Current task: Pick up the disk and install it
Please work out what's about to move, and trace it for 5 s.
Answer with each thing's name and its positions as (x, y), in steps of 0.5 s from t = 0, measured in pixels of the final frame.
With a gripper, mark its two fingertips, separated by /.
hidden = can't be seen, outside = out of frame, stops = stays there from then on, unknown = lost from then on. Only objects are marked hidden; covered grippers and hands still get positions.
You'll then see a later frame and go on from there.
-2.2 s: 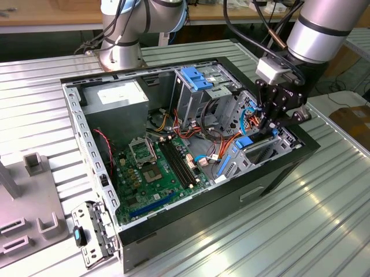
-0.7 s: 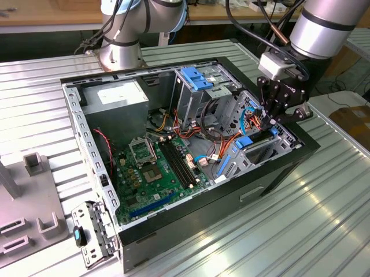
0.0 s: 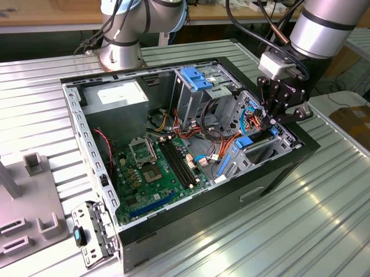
gripper: (267, 126)/(267, 126) (270, 122)/(270, 122) (271, 118)/(271, 118) (268, 110)/(268, 110) (264, 105)/(264, 105) (255, 105)/(262, 111) (257, 109)/(262, 113) (258, 110)/(260, 112) (260, 113)/(262, 115) (264, 121)/(266, 123) (263, 123)/(265, 125)

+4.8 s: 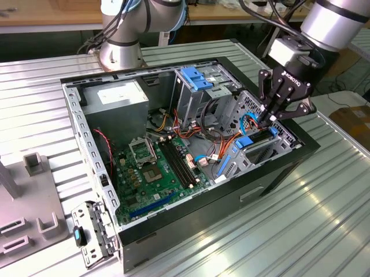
gripper: (264, 122)/(266, 124) (263, 125)/(265, 127) (262, 126)/(264, 128) (262, 128)/(264, 130) stops

